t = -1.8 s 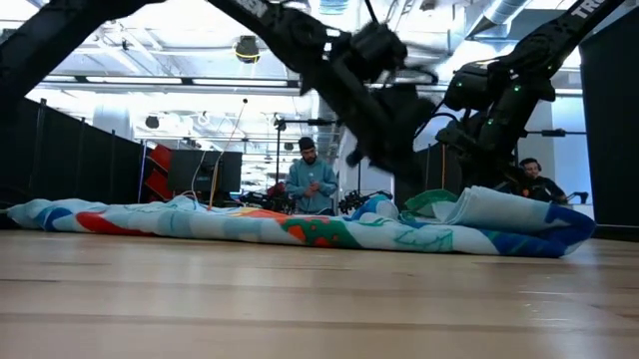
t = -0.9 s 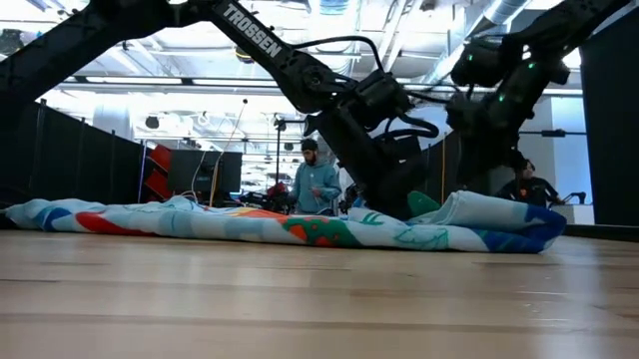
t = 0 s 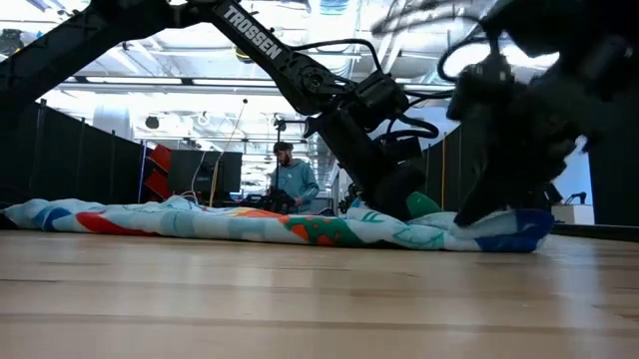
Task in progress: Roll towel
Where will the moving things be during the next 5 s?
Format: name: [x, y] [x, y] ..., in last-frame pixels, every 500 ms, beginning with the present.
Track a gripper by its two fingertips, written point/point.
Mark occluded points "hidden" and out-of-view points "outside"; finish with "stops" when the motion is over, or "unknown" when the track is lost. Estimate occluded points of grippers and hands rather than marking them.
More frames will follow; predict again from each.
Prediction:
left gripper: [410, 223]/[405, 219] [410, 223]/[405, 219] [410, 223]/[405, 219] [410, 223]/[405, 219] [410, 223]/[405, 219] [411, 223]/[406, 219] [406, 164]/[401, 161] [321, 196]/[317, 192] [228, 216]/[225, 212] [196, 219]/[193, 215] [273, 179]/[270, 176]
right gripper: [459, 226]/[454, 220] [473, 215]/[468, 210] [452, 174]/[447, 170] [449, 192]/[444, 187] [446, 210]/[441, 205] [417, 205]/[412, 201] [433, 199]/[429, 196] [416, 210]/[412, 207] [401, 221]/[396, 218] [423, 227]/[419, 223] [449, 188]/[444, 185]

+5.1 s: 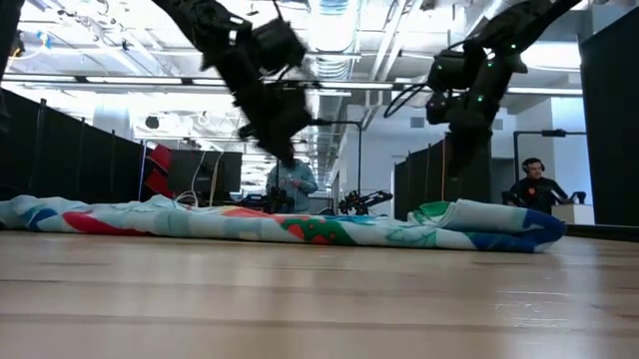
left gripper: [294, 170]/[290, 167] [407, 162]/[402, 159] [443, 208]/[438, 205] [433, 223]/[428, 219] [424, 216]/[419, 212] [442, 159]/[436, 156] [470, 190]/[462, 187] [441, 212]/[436, 209] [425, 227]/[420, 223] [411, 227]/[406, 222] [418, 229]/[413, 223]
right gripper: [453, 178]/[449, 176] [457, 196]/[453, 193] [525, 196]/[521, 192] [518, 167]/[514, 164] [516, 161]/[512, 158] outside [505, 130]/[500, 125] [525, 203]/[519, 198] [532, 227]/[525, 221] [522, 231]/[516, 224] [527, 230]/[521, 223]

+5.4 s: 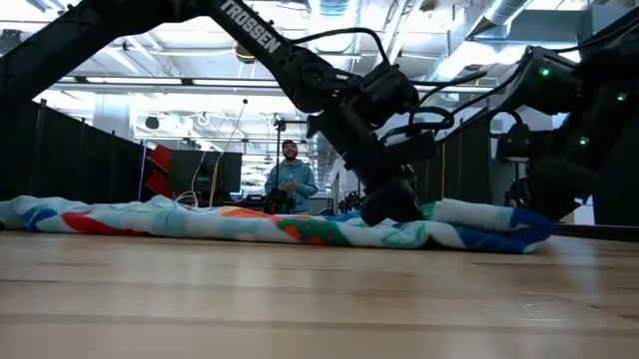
colorful patterned towel: [299, 224] [309, 226] [319, 226] stops
left gripper: [423, 230]/[419, 223] [437, 232]/[438, 223] [449, 235]/[450, 225] [452, 235]/[453, 225] [456, 235]/[457, 225] [465, 226]/[462, 218] [471, 227]/[470, 218] [472, 230]/[474, 219] [472, 213]/[472, 204] [471, 185]/[468, 179] [509, 188]/[503, 185]
right gripper: [530, 229]/[524, 222] [513, 211]/[507, 205] [516, 203]/[509, 198] [539, 216]/[530, 210] [524, 208]/[516, 203] [541, 218]/[530, 212] [521, 213]/[512, 208] [531, 215]/[522, 209] [564, 229]/[553, 221] [590, 245]/[577, 233] [604, 253]/[592, 243]

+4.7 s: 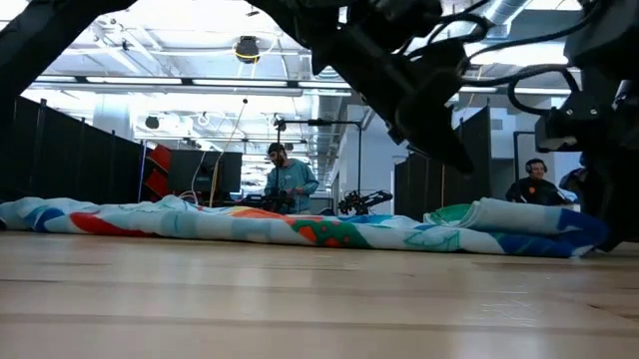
colorful patterned towel: [318, 226] [318, 227] [318, 227] [315, 227] [307, 225] [307, 225] [308, 225] [294, 225] [280, 224] [277, 223] [269, 225]
left gripper: [471, 174]/[466, 170] [514, 205]/[508, 201] [523, 230]/[517, 225] [524, 231]/[519, 225] [522, 231]/[518, 225] [498, 220]/[493, 216] [500, 226]/[495, 222] [483, 225]/[479, 221] [466, 223]/[462, 219] [455, 212]/[452, 208] [468, 169]/[463, 166]
right gripper: [601, 251]/[586, 238] [603, 250]/[587, 239] [607, 249]/[587, 237] [600, 245]/[584, 231] [565, 219]/[545, 201] [567, 221]/[547, 199] [573, 227]/[551, 204] [542, 220]/[524, 201] [511, 213]/[497, 198] [501, 204]/[489, 190] [478, 219]/[464, 205]

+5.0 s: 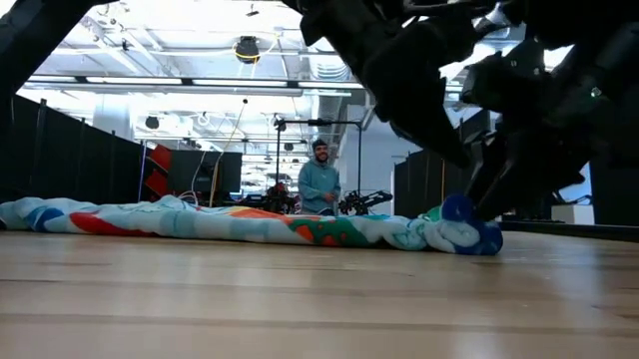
left gripper: [468, 169]/[463, 166] [479, 178]/[473, 174] [480, 173]/[474, 169] [469, 181]/[465, 176] [460, 223]/[458, 216] [453, 226]/[452, 218] [454, 227]/[453, 219] [454, 228]/[454, 219] [454, 228]/[454, 219] [454, 228]/[454, 219] [452, 220]/[452, 212]
right gripper: [478, 219]/[464, 205] [480, 222]/[467, 206] [481, 224]/[469, 206] [480, 223]/[467, 207] [484, 220]/[469, 211] [504, 220]/[490, 212] [479, 201]/[467, 195] [464, 185]/[453, 182] [493, 184]/[469, 182] [486, 201]/[468, 197] [490, 235]/[476, 222]

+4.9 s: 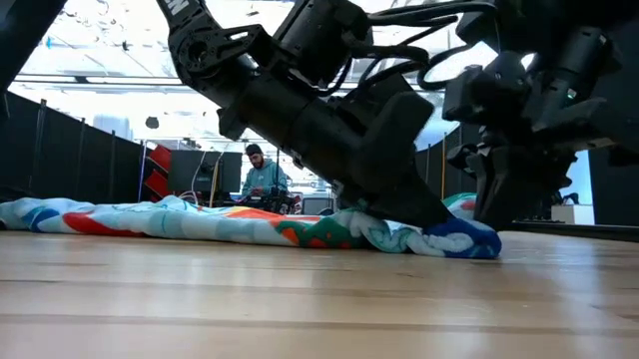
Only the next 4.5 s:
left gripper: [453, 227]/[453, 219] [446, 189]/[444, 183] [464, 211]/[464, 203] [455, 221]/[456, 214] [449, 223]/[449, 216] stops
right gripper: [489, 233]/[475, 221] [492, 240]/[478, 225] [490, 238]/[477, 224] [485, 232]/[475, 220] [483, 226]/[476, 216] [474, 196]/[469, 191] [464, 198]/[457, 194] [461, 210]/[454, 206] [465, 200]/[460, 197] [464, 202]/[458, 198]

